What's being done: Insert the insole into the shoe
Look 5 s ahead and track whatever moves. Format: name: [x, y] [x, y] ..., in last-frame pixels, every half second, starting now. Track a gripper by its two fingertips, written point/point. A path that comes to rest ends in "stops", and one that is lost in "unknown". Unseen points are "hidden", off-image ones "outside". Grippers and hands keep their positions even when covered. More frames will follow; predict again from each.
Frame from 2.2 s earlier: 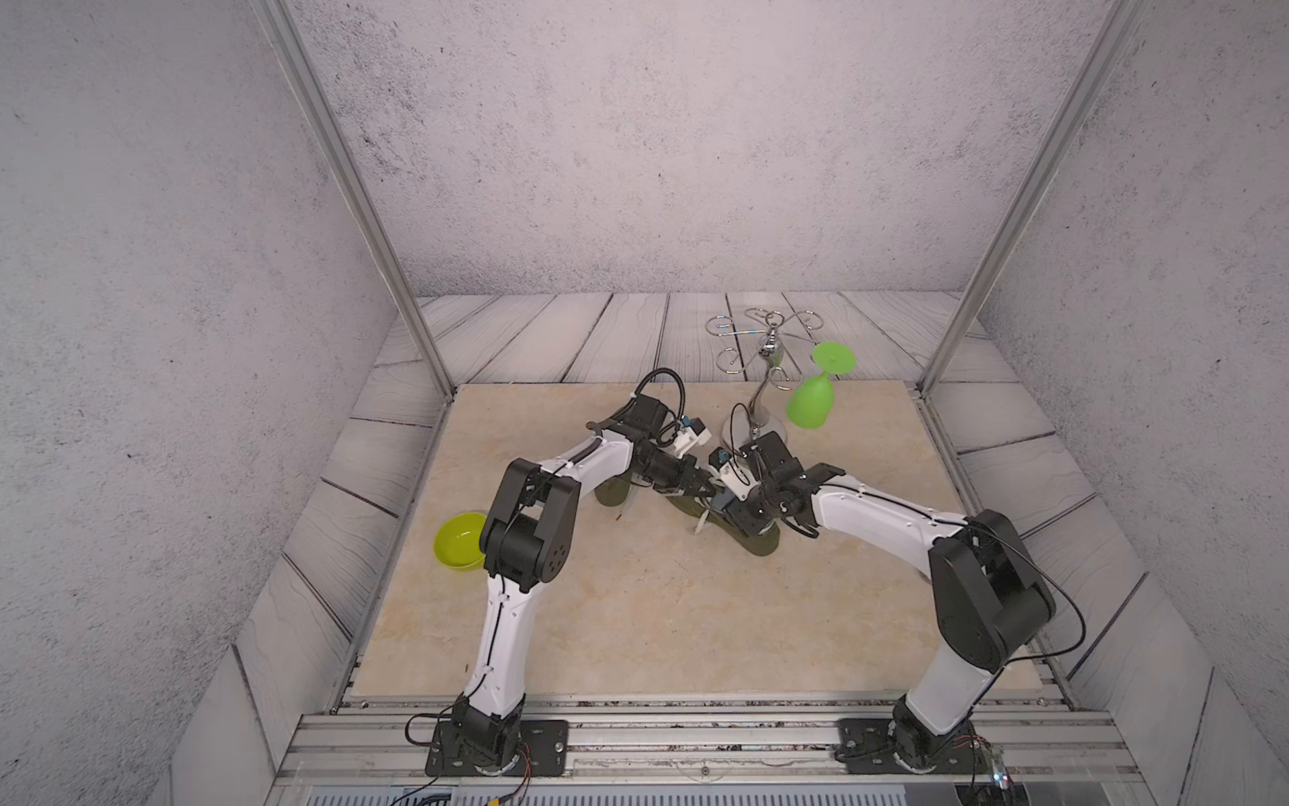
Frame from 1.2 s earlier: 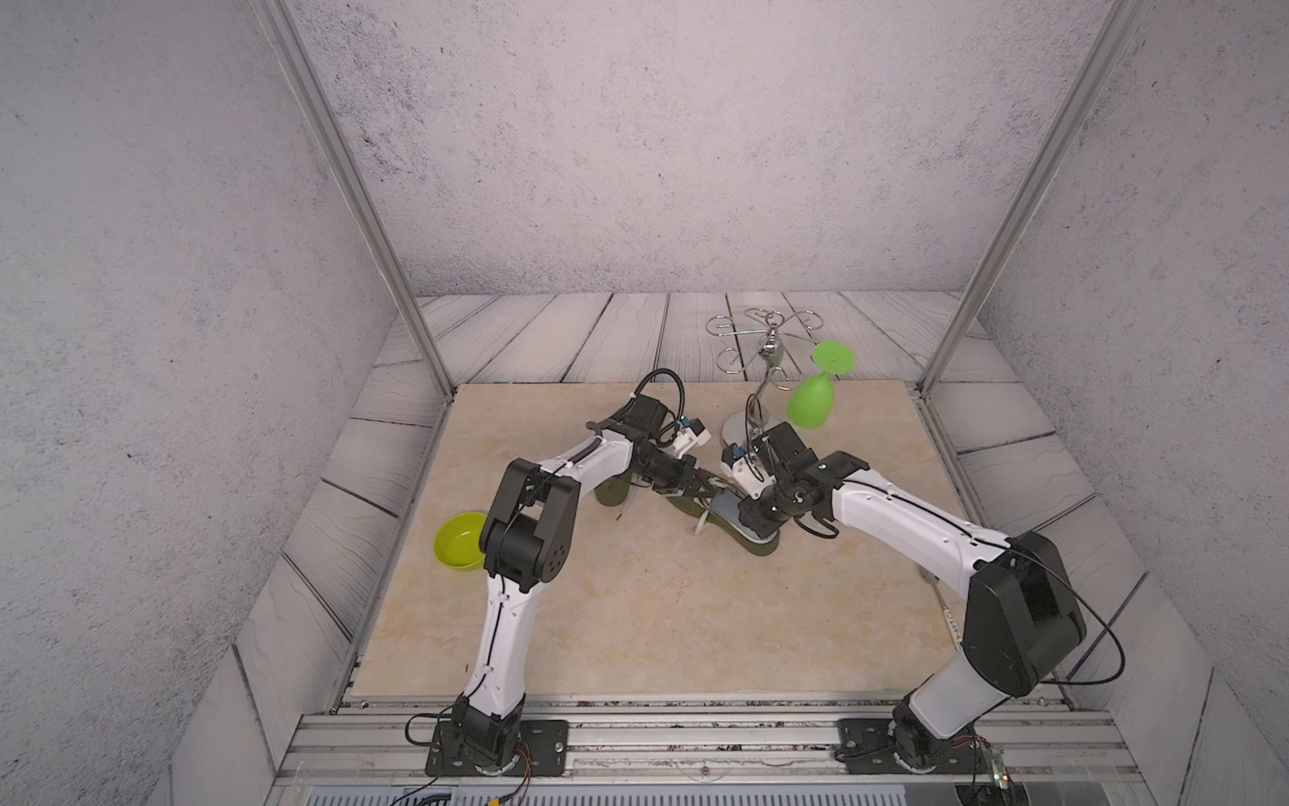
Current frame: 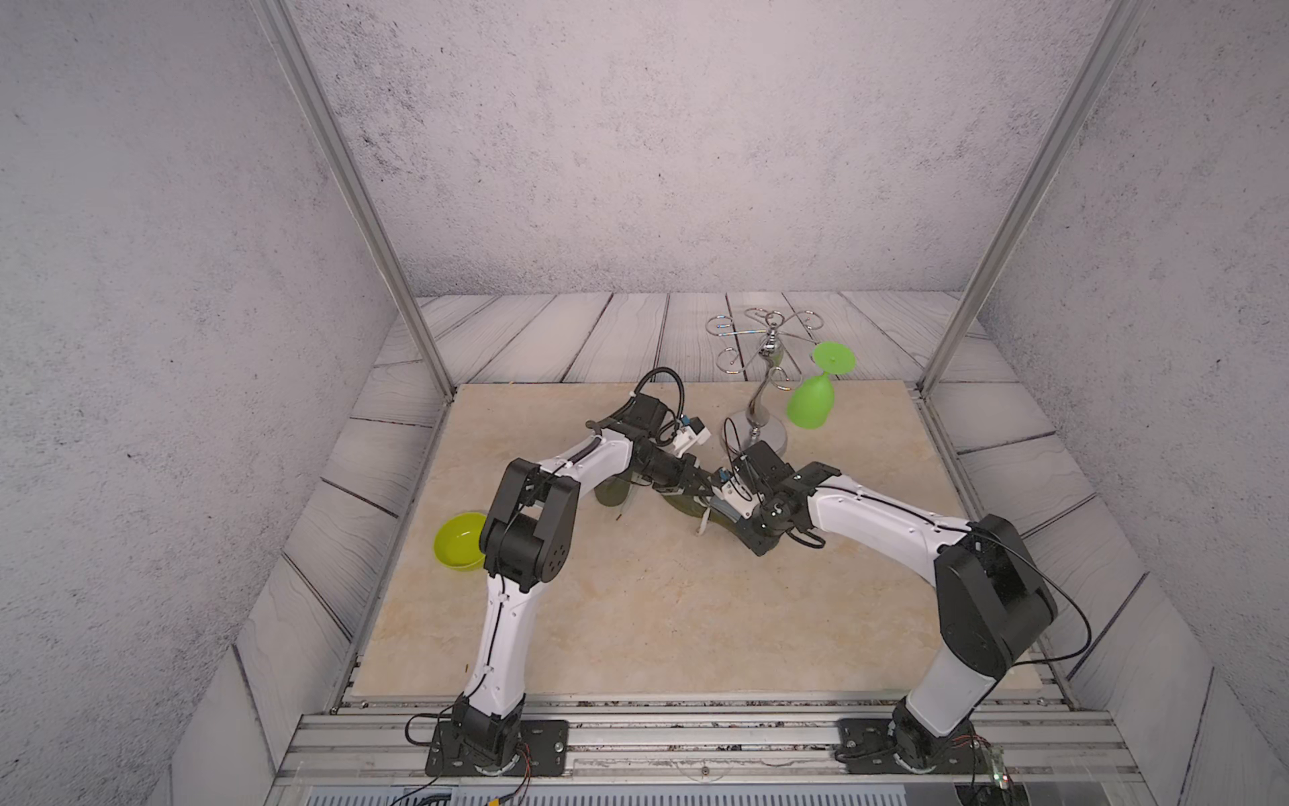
olive green laced shoe: [717, 506] [713, 502] [705, 494] [698, 510] [687, 526] [680, 516] stops
blue-grey insole: [725, 506] [721, 500] [715, 486] [711, 500] [702, 515] [698, 505] [703, 510] [705, 510] [702, 508] stops
robot's left gripper: [714, 493]/[715, 493] [712, 492]/[712, 492] [711, 493]/[712, 492] [702, 508]/[702, 508] [690, 523]/[690, 523] stops
robot's right gripper: [751, 534]/[752, 532] [746, 523]/[746, 523] [743, 507]/[744, 506] [739, 523]/[739, 522] [734, 535]/[734, 534] [718, 521]/[729, 509] [739, 504]/[760, 494] [746, 512]/[765, 509] [739, 509]/[747, 508] [733, 507]/[739, 506] [725, 502]/[729, 500]

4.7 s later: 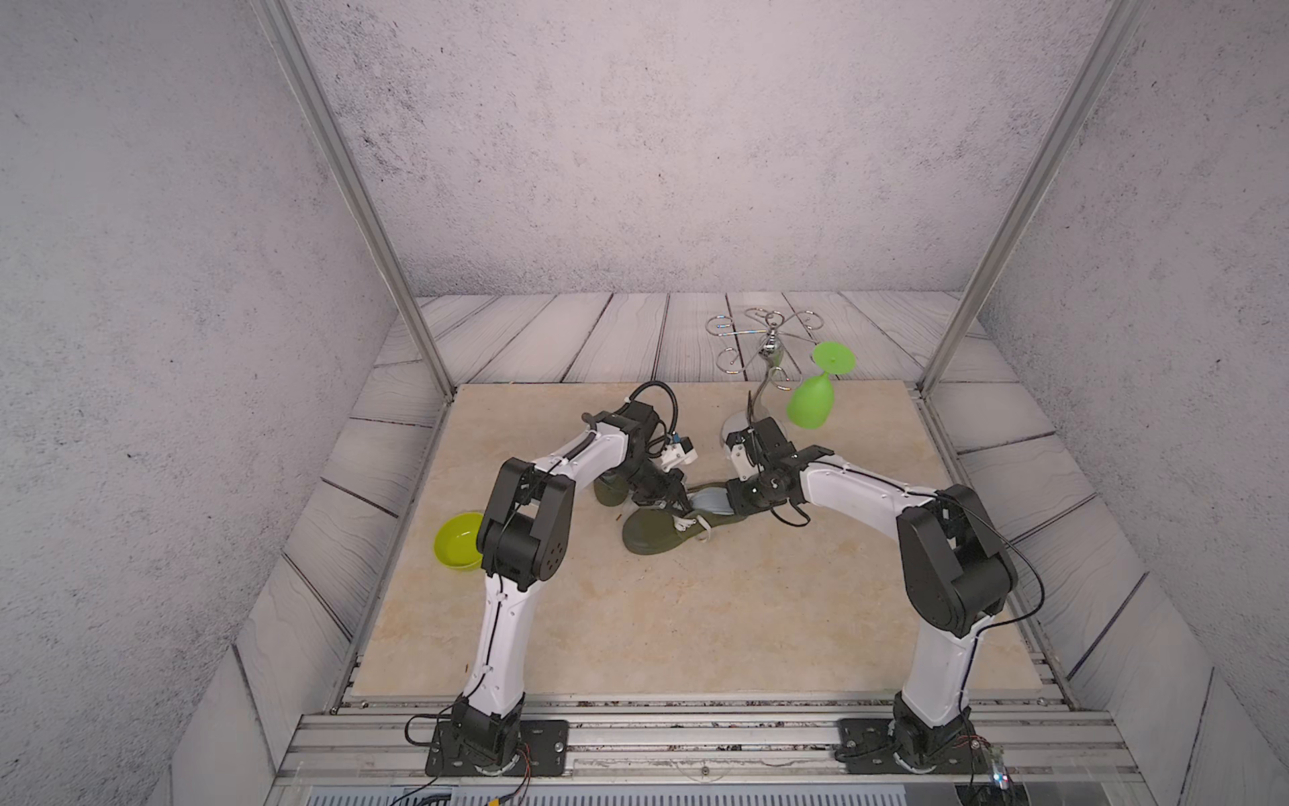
olive green laced shoe: [683, 518] [681, 516] [679, 516] [681, 518] [682, 520] [681, 516] [692, 516] [689, 509] [679, 488] [682, 471] [674, 465]
blue-grey insole: [699, 506] [695, 502] [691, 502] [691, 506] [692, 509] [695, 510] [696, 516] [683, 512] [669, 491] [676, 476] [669, 471]
robot's left gripper: [691, 515]/[692, 515] [691, 515]/[692, 515] [691, 515]/[692, 515] [686, 514]/[687, 514] [684, 514]/[685, 514] [680, 504]/[681, 504] [688, 497]/[689, 498] [680, 489]/[680, 491] [678, 458]/[678, 459] [684, 438]/[685, 439] [679, 431]/[679, 432]
robot's right gripper: [729, 505]/[734, 504] [721, 498]/[726, 497] [713, 498]/[727, 493] [727, 505]/[742, 500] [712, 514]/[718, 512] [738, 533]/[752, 529] [756, 527]/[772, 523] stops

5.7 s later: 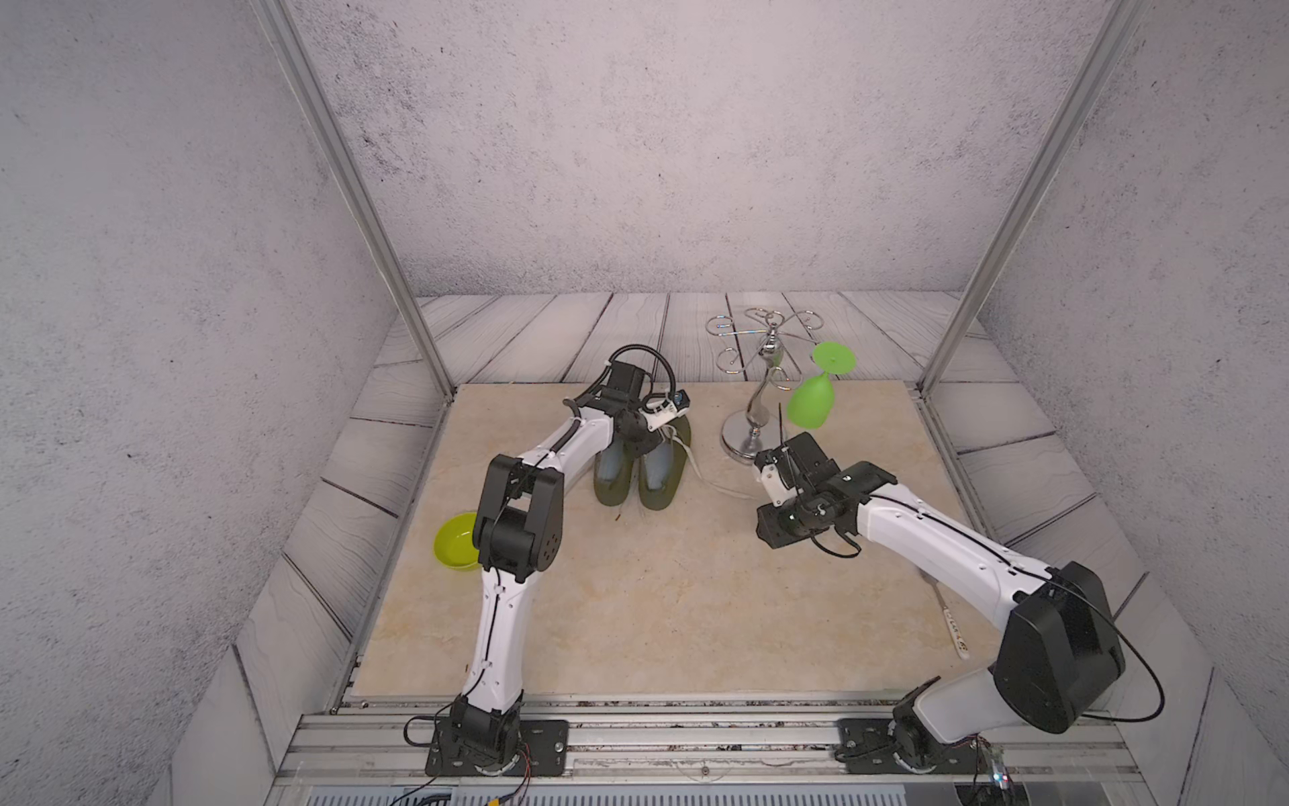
robot's left gripper: [655, 433]/[655, 434] [644, 390]/[670, 427] [556, 417]/[603, 433] [497, 495]/[548, 495] [501, 497]/[550, 498] [494, 493]/[543, 491] stops
robot's right gripper: [759, 534]/[776, 529] [756, 536]/[778, 529] [784, 515]/[836, 500] [848, 494]/[906, 495] [861, 494]/[916, 502] [856, 490]/[910, 498] [811, 464]/[866, 463] [685, 445]/[726, 432] [650, 439]/[655, 437] [651, 424]/[651, 424] [661, 442]/[662, 442]

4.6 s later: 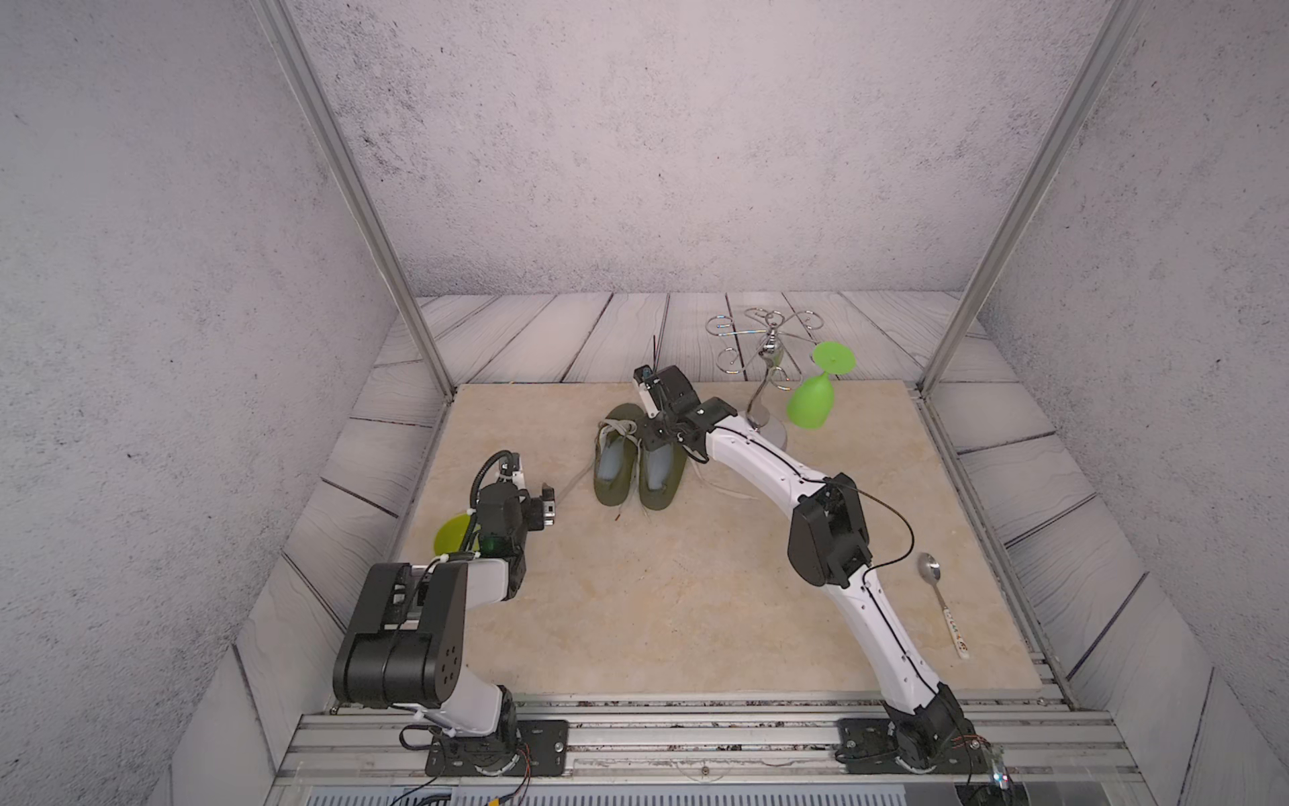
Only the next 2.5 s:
robot's right gripper: [650, 424]/[651, 424] [663, 448]/[664, 448] [660, 447]/[661, 446] [689, 448]/[713, 436] [840, 511]/[895, 509] [851, 508]/[902, 514]

